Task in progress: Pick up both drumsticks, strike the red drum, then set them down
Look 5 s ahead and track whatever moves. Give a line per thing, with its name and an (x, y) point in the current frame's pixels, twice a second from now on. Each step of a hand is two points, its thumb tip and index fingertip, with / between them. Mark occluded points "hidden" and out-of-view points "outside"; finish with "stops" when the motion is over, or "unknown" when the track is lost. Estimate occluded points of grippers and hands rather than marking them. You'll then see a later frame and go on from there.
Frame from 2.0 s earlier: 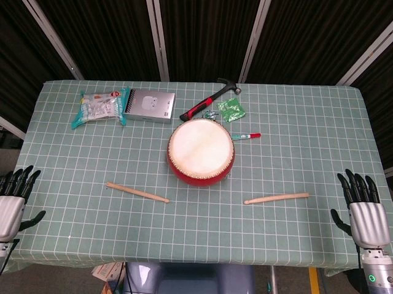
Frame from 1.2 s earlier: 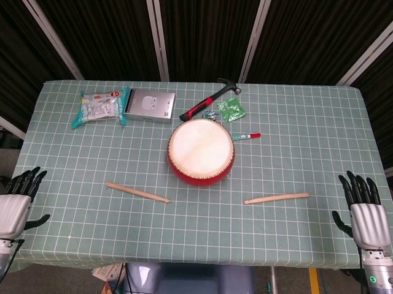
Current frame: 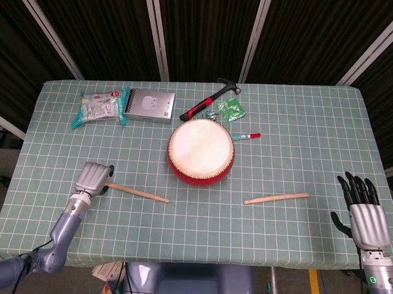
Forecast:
wooden drumstick: (138, 192) (138, 192) (139, 193) (138, 189) (127, 180) (119, 175) (117, 174) stops
left robot hand: (107, 187)/(111, 176) (119, 191)/(122, 183) (120, 191)/(122, 184) (118, 187)/(118, 181) (103, 181)/(103, 174) (94, 177)/(93, 171) (93, 177)/(92, 170) stops
right robot hand: (332, 213)/(338, 176) (332, 212)/(338, 176) (332, 212)/(338, 176) (331, 213)/(338, 176) (327, 210)/(331, 177) (310, 199)/(308, 180) (287, 202)/(283, 187) (286, 202)/(284, 190) (291, 202)/(290, 191) (293, 202)/(293, 194) (294, 199)/(293, 192)

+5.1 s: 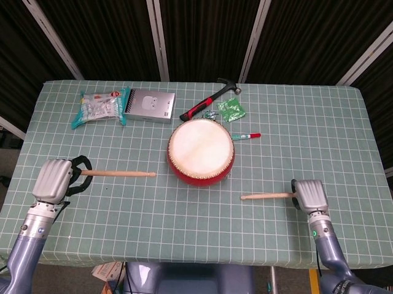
wooden drumstick: (115, 173) (115, 173) (112, 163) (109, 151) (106, 138) (102, 134) (101, 135) (103, 136) (127, 134) (141, 137) (149, 132)
wooden drumstick: (274, 195) (290, 190) (299, 167) (292, 149) (275, 138) (261, 156) (265, 143) (286, 139) (299, 135) (308, 133) (313, 134)
left robot hand: (90, 176)/(90, 169) (91, 176)/(90, 169) (89, 166)/(88, 159) (86, 155)/(85, 148) (83, 144)/(82, 137) (79, 141)/(78, 134) (78, 142)/(77, 135) (80, 143)/(79, 136) (104, 138)/(103, 131) (118, 139)/(118, 132) (125, 134)/(125, 127)
right robot hand: (294, 198)/(294, 191) (310, 195)/(311, 189) (315, 177)/(318, 170) (308, 161)/(311, 154) (292, 150)/(295, 143) (282, 158)/(281, 149) (287, 151)/(289, 143) (307, 151)/(311, 144) (320, 148)/(324, 142) (329, 148)/(334, 142) (335, 149)/(340, 143)

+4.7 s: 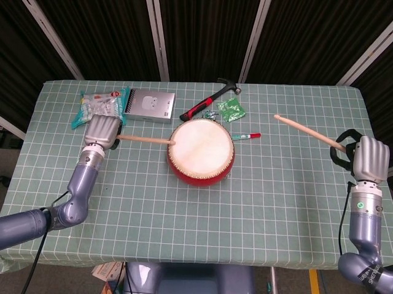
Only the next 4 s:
wooden drumstick: (142, 139) (154, 128) (124, 146) (114, 175) (114, 190) (119, 182) (122, 171) (122, 162) (122, 162)
wooden drumstick: (311, 133) (314, 134) (310, 143) (311, 168) (313, 194) (316, 202) (314, 209) (308, 213) (308, 213)
left robot hand: (118, 140)/(119, 133) (129, 130)/(129, 123) (101, 151)/(99, 144) (91, 178)/(90, 172) (90, 194)/(90, 187) (93, 199)/(95, 183) (96, 205)/(99, 178) (90, 208)/(92, 170) (81, 208)/(79, 165)
right robot hand: (333, 148)/(337, 142) (337, 151)/(341, 144) (334, 158)/(338, 151) (335, 180)/(338, 173) (336, 204)/(338, 197) (337, 209)/(338, 200) (338, 213)/(337, 197) (340, 211)/(341, 180) (341, 207)/(350, 167)

